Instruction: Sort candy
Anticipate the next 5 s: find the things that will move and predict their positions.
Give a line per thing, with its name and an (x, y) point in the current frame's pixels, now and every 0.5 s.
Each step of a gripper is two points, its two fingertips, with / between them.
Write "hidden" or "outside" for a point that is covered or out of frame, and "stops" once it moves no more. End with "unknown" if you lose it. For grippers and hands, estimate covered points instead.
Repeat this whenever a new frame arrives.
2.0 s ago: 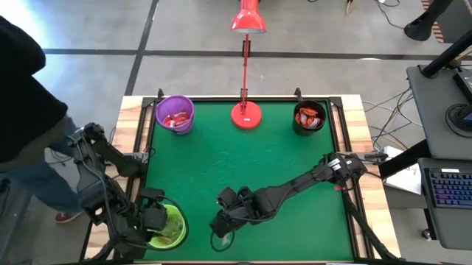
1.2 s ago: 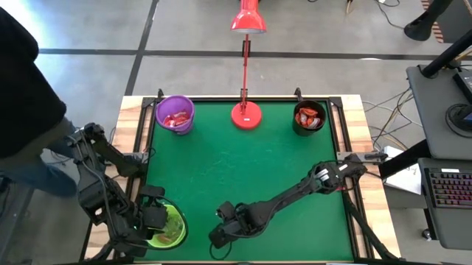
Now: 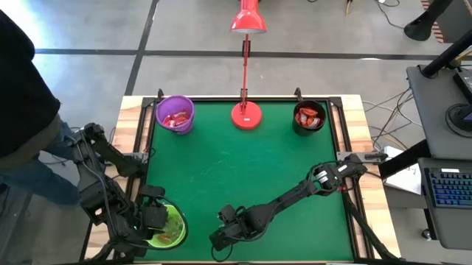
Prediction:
clear candy wrapper: hidden hidden hidden hidden hidden (198, 201) (199, 201) (204, 198) (207, 195) stops
robot's left gripper: (166, 223)/(164, 231) (166, 223)/(164, 231) (166, 223)/(164, 231) (166, 223)/(164, 231) (168, 221)/(166, 230) (181, 208)/(181, 217) (191, 197)/(193, 205) (190, 190)/(192, 197) (202, 190)/(204, 197) stops
robot's right gripper: (221, 234)/(228, 228) (223, 232)/(230, 227) (224, 230)/(230, 226) (225, 228)/(226, 228) (211, 232)/(212, 232) (198, 207)/(198, 207) (199, 194)/(199, 194) (202, 194)/(202, 193) (202, 186)/(202, 186) stops

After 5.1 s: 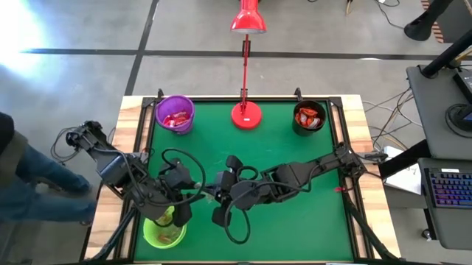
clear candy wrapper: (209, 195) (208, 195) (209, 193) (207, 192) (194, 203) (173, 222) (172, 227) (170, 230) (170, 226) stops
robot's left gripper: (202, 187)/(204, 195) (208, 187)/(210, 194) (211, 189)/(211, 190) (211, 191)/(211, 191) (200, 195)/(200, 195) (169, 214)/(169, 214) (164, 227)/(164, 227) (165, 230)/(165, 234) (163, 222)/(162, 228) (160, 193)/(160, 200) (142, 181)/(140, 188)
robot's right gripper: (204, 187)/(204, 187) (203, 188)/(203, 188) (203, 187)/(203, 187) (203, 188)/(204, 186) (208, 190)/(211, 181) (224, 193)/(227, 184) (223, 193)/(227, 185) (223, 193)/(227, 185) (229, 215)/(232, 207) (249, 236)/(247, 225) (281, 224)/(277, 210)

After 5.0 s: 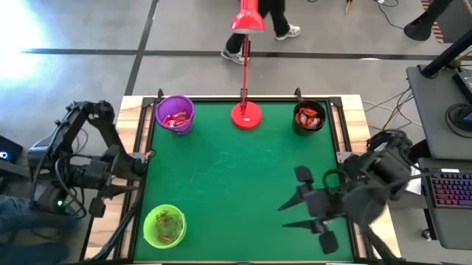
robot's left gripper: (142, 181)/(140, 188) (138, 184)/(136, 189) (107, 211)/(101, 218) outside outside (105, 248)/(98, 254) (83, 237)/(76, 239) (103, 220)/(96, 222) (114, 216)/(107, 219) (107, 224)/(101, 225) (109, 229)/(103, 230)
robot's right gripper: (281, 224)/(277, 210) (294, 213)/(290, 200) (297, 206)/(294, 193) (294, 210)/(290, 197) (293, 220)/(288, 206) (317, 213)/(311, 199) (329, 201)/(322, 187) (327, 201)/(320, 188) (324, 201)/(317, 189) (318, 203)/(311, 193) (309, 211)/(303, 201)

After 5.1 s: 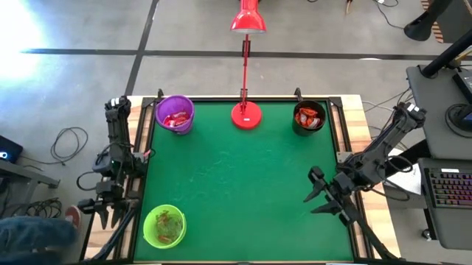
robot's left gripper: (110, 229)/(103, 231) (112, 231)/(106, 232) (113, 231)/(107, 233) (114, 232)/(108, 233) (115, 232)/(109, 234) (115, 232)/(109, 234) (115, 232)/(108, 233) (111, 228)/(105, 229) (105, 219)/(99, 220) stops
robot's right gripper: (310, 212)/(304, 203) (314, 219)/(307, 211) (320, 208)/(314, 200) (314, 211)/(308, 203) (315, 210)/(309, 202) (315, 210)/(308, 202) (319, 207)/(312, 199) (327, 200)/(319, 193) stops

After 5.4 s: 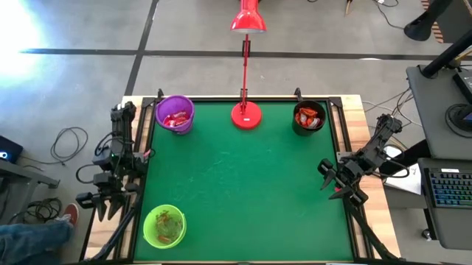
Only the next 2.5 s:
robot's left gripper: (106, 221)/(100, 223) (107, 223)/(101, 224) (109, 225)/(102, 227) (110, 227)/(104, 228) (112, 229)/(105, 230) (113, 231)/(107, 232)

